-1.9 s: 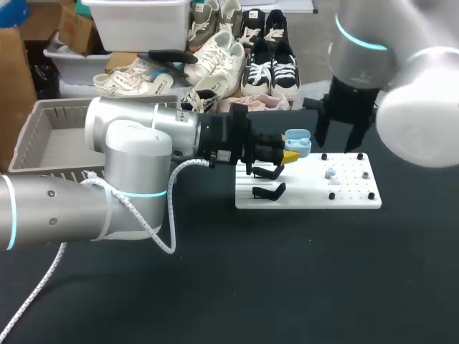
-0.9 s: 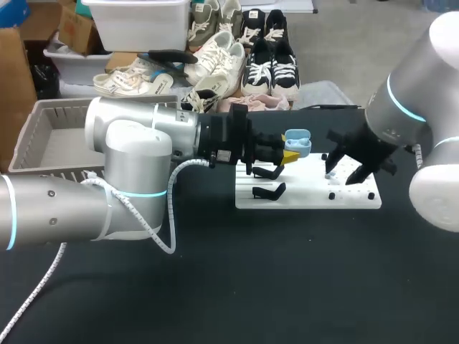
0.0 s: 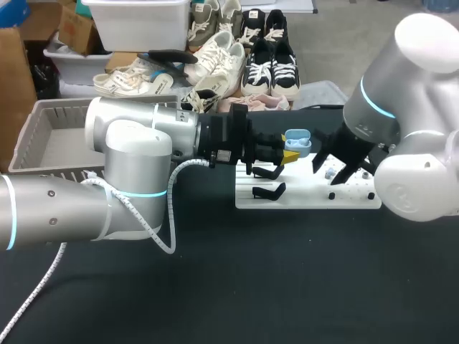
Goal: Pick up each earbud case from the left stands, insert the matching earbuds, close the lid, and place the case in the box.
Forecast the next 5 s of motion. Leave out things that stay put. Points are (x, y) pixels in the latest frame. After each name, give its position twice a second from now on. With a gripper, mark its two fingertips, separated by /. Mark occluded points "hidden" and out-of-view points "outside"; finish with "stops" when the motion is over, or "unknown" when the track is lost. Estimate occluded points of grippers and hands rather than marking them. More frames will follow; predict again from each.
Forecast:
robot's right gripper: (319, 172)/(333, 182) (321, 174)/(335, 184) (320, 173)/(335, 183) (323, 174)/(336, 183) (323, 173)/(336, 182) (326, 175)/(335, 180) (326, 175)/(335, 181) (327, 176)/(332, 180) (332, 167)/(337, 171) (354, 171)/(360, 173) (367, 169)/(373, 168)

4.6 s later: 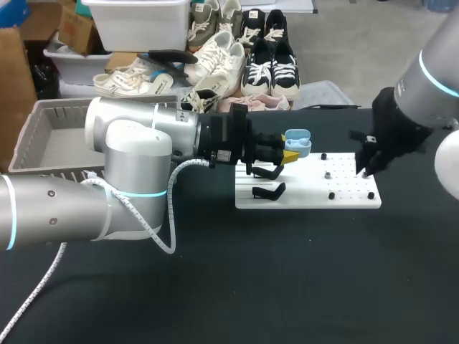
light blue earbud: hidden hidden (307, 146) (295, 144) (291, 145) stops
robot's right gripper: (359, 171)/(365, 172) (363, 168)/(369, 166) (326, 155)/(331, 152) (303, 142)/(308, 138) (294, 144)/(299, 141) (293, 145)/(298, 142) (293, 144)/(298, 141) (294, 141)/(299, 138) (295, 141)/(301, 138) (295, 144)/(300, 141) (293, 145)/(299, 142)

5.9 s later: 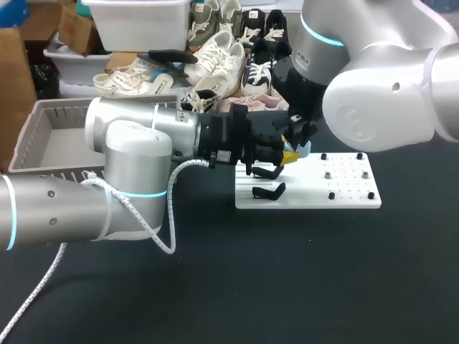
light blue earbud case: (298, 143) (298, 143) (298, 143) (298, 143) (298, 143) (298, 143) (298, 143) (297, 143) (281, 139) (194, 115) (123, 133)
robot's left gripper: (296, 146)/(297, 155) (296, 146)/(297, 155) (296, 146)/(297, 155) (296, 146)/(297, 155) (296, 146)/(297, 155) (296, 146)/(297, 155) (296, 146)/(297, 155) (296, 146)/(297, 155) (282, 134)/(284, 144) (187, 116)/(191, 125) (117, 135)/(123, 143)
robot's right gripper: (294, 146)/(300, 144) (294, 145)/(300, 142) (294, 146)/(301, 142) (294, 144)/(301, 141) (294, 143)/(302, 140) (300, 114)/(310, 110) (300, 123)/(311, 120) (302, 130)/(312, 128) (316, 119)/(327, 117) (340, 127)/(352, 126) (346, 134)/(359, 134)

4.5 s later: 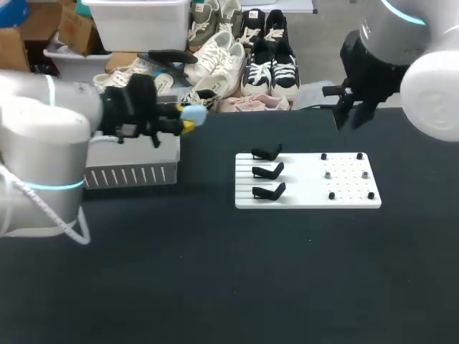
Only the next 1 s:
light blue earbud case: (194, 115) (123, 133) (135, 126)
robot's left gripper: (187, 116)/(191, 125) (117, 135)/(123, 143) (125, 127)/(130, 133)
robot's right gripper: (340, 127)/(352, 126) (346, 134)/(359, 134) (351, 137)/(364, 138)

